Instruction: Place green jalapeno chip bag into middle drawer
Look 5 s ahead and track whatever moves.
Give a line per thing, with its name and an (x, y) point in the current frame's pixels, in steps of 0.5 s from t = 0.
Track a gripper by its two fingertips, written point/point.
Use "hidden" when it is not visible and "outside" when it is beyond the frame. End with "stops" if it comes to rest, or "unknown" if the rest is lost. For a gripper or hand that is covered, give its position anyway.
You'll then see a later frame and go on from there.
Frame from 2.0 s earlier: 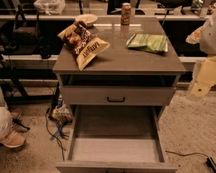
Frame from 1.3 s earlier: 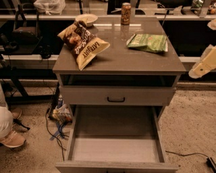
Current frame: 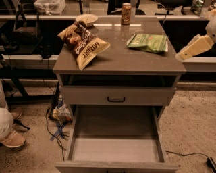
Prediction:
green jalapeno chip bag: (147, 43) (147, 43) (147, 43) (147, 43) (147, 43) (146, 43) (141, 44) stops
robot gripper: (178, 58)/(206, 16) (161, 50)/(187, 14) (149, 46)/(172, 17) (141, 46)/(162, 23) (138, 48)/(156, 28) (137, 49)/(150, 33) (141, 46)/(144, 39) (153, 37)/(155, 34) (160, 32)/(161, 30) (154, 35)/(156, 29) (143, 39)/(153, 29)

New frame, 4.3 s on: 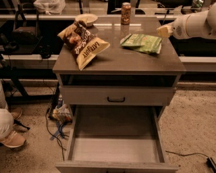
green jalapeno chip bag: (141, 44) (141, 44) (141, 44) (141, 44) (141, 44) (141, 44) (146, 42) (157, 39) (175, 38) (174, 43) (172, 57)
robot gripper: (158, 33)/(158, 29) (147, 37)/(154, 29) (139, 43)/(152, 28) (133, 48)/(149, 29) (129, 51)/(144, 32) (133, 48)/(143, 37) (142, 44)/(147, 37) (153, 39)/(157, 34) (170, 38)/(175, 32) (169, 42)/(174, 36) (168, 57)/(173, 49)

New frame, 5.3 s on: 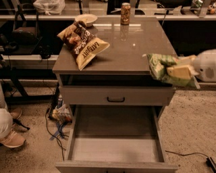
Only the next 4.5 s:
green jalapeno chip bag: (171, 70) (171, 74) (160, 93) (144, 119) (138, 128) (132, 130) (125, 131) (123, 133) (127, 134) (130, 135)
robot gripper: (166, 71)/(172, 61) (166, 74)/(172, 65) (155, 92)/(161, 84) (139, 119)/(143, 111) (134, 128)/(137, 120) (127, 130)/(131, 123) (121, 131)/(124, 125) (119, 133)/(122, 127) (120, 137)/(124, 128) (122, 140)/(126, 129)

